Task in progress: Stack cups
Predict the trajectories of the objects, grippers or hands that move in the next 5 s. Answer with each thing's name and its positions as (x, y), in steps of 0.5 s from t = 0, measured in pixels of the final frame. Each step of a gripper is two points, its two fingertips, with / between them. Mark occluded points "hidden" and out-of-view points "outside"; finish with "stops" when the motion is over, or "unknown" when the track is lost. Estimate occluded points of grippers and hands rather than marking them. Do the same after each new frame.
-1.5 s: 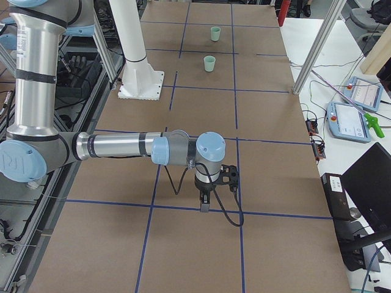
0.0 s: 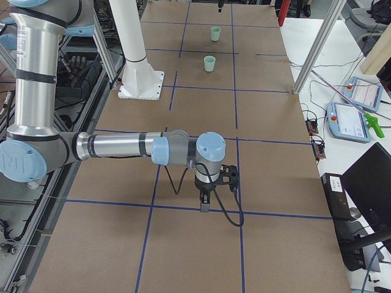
light green cup: (215, 34) (215, 34) (215, 33) (217, 33) (218, 32) (218, 37) (218, 43) (214, 52) (210, 61) stops
right gripper: (219, 12)/(220, 11) (218, 22)/(218, 21) (217, 28)/(218, 27) (218, 28)/(218, 27) (218, 28)/(218, 26) (217, 33)/(218, 31) (216, 39)/(217, 37) (213, 43)/(214, 42) (210, 48)/(211, 47) (214, 38)/(215, 37) (218, 27)/(219, 26)

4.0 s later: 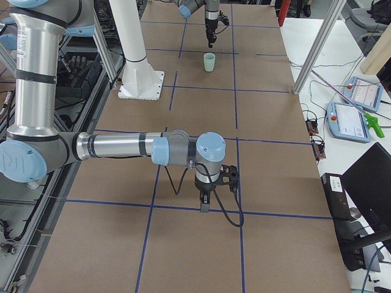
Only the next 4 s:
right gripper: (210, 48)/(211, 47) (214, 37)/(215, 36) (219, 27)/(219, 25) (222, 18)/(222, 17) outside outside outside outside outside

